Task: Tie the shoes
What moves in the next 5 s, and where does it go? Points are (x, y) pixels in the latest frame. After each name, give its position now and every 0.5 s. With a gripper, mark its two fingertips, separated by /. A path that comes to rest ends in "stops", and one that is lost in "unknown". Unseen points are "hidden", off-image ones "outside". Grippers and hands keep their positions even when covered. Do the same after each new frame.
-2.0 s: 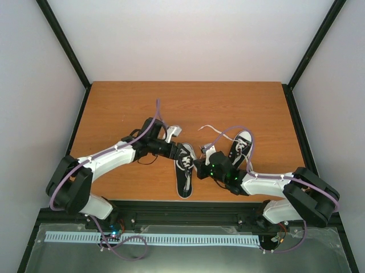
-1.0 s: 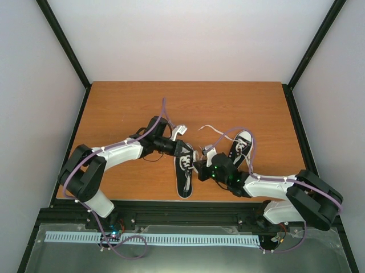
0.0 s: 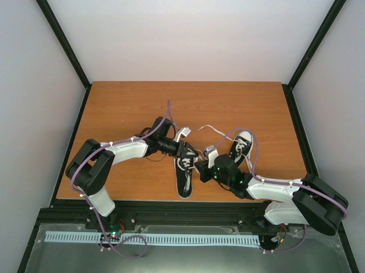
robot's left gripper: (194, 156)/(199, 156) (199, 159)/(202, 159) (198, 159)/(198, 159) (197, 158)/(197, 158) (197, 157)/(197, 157) (197, 157)/(197, 157) (197, 155)/(197, 155) (193, 153)/(193, 153) (188, 156)/(188, 156) stops
robot's right gripper: (195, 163)/(195, 163) (195, 163)/(195, 163) (194, 165)/(202, 162) (197, 158)/(211, 153) (191, 165)/(205, 157) (186, 160)/(202, 154) (187, 156)/(193, 154) (184, 159)/(197, 153) (196, 162)/(210, 156) (198, 166)/(206, 163) (191, 162)/(197, 160)

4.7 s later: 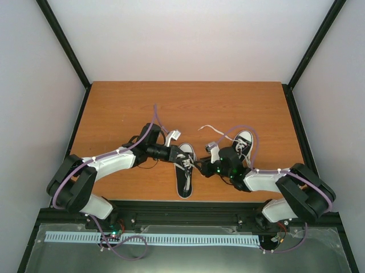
robot's right gripper: (194, 163)/(200, 160) (190, 163)/(197, 159) (194, 159)/(203, 158) (189, 164)/(198, 160) (192, 160)/(193, 160) (188, 145)/(189, 145) (173, 145)/(174, 145) (182, 149)/(190, 147) (195, 145)/(205, 144) (201, 146)/(215, 142) (183, 166)/(199, 156)

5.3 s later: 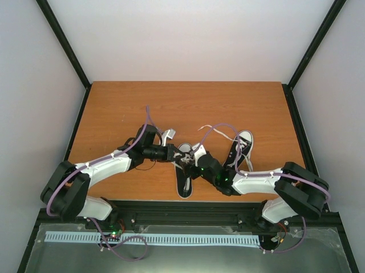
robot's left gripper: (185, 156)/(185, 155) (186, 153)/(186, 153) (179, 147)/(189, 148) (177, 155)/(182, 158) (183, 162)/(188, 165) (187, 161)/(190, 163) (191, 161)/(191, 161) (185, 157)/(185, 157) (180, 159)/(180, 159) (177, 159)/(177, 159) (172, 157)/(172, 157)
robot's right gripper: (180, 162)/(196, 153) (184, 156)/(186, 155) (189, 156)/(189, 156) (185, 157)/(186, 157) (187, 155)/(187, 155) (186, 155)/(186, 155) (186, 155)/(186, 155) (186, 153)/(188, 154) (187, 154)/(195, 155) (190, 164)/(198, 161) (190, 164)/(193, 163)

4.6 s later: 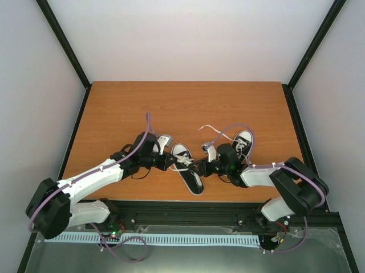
robot's left gripper: (176, 159)/(176, 159) (170, 155)/(170, 155) (158, 153)/(158, 153) (147, 155)/(147, 155) (146, 161)/(146, 161) (146, 163)/(147, 163) (140, 157)/(153, 153) (159, 159)/(170, 156) (169, 151)/(180, 148) (177, 150)/(184, 148) (180, 151)/(185, 150)
robot's right gripper: (189, 166)/(195, 163) (192, 162)/(193, 162) (205, 160)/(206, 160) (226, 156)/(227, 156) (241, 158)/(241, 158) (241, 162)/(243, 163) (225, 152)/(243, 157) (225, 153)/(246, 158) (248, 148)/(265, 160) (241, 148)/(258, 158) (229, 148)/(244, 154)

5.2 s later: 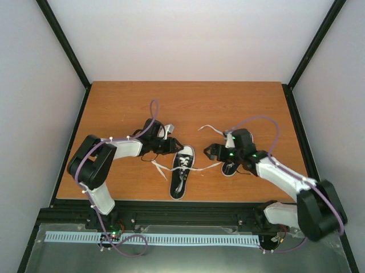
black sneaker with white laces: (182, 171) (181, 171) (181, 171) (180, 152) stops
robot's left gripper: (178, 149)/(183, 148) (172, 149)/(180, 147) (167, 149)/(176, 148) (166, 152)/(175, 152) (158, 151)/(168, 152) (163, 152)/(171, 154) (171, 154)/(171, 154) (170, 144)/(170, 144) (172, 146)/(172, 146) (174, 139)/(174, 139) (175, 140)/(175, 140)
robot's right gripper: (205, 151)/(219, 153) (186, 147)/(197, 148) (185, 148)/(188, 149) (183, 129)/(185, 129) (183, 126)/(194, 124) (192, 135)/(204, 132) (195, 145)/(208, 142) (200, 159)/(212, 156) (207, 161)/(216, 159) (208, 158)/(208, 158) (193, 120)/(193, 120)

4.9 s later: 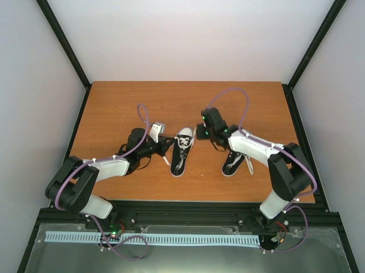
robot's left gripper: (175, 140)/(175, 140) (175, 140)/(175, 140) (177, 142)/(177, 142) (177, 142)/(177, 142) (164, 130)/(176, 132) (157, 146)/(167, 146) (154, 140)/(165, 139) (161, 134)/(162, 134) (160, 136)/(160, 136) (176, 149)/(176, 149) (193, 171)/(193, 171)
robot's right gripper: (200, 129)/(200, 129) (171, 129)/(185, 127) (174, 140)/(183, 137) (176, 141)/(178, 141) (184, 145)/(184, 145) (185, 145)/(185, 145) (185, 146)/(185, 146) (184, 146)/(185, 146) (185, 145)/(185, 145) (185, 141)/(185, 141) (183, 139)/(184, 139)

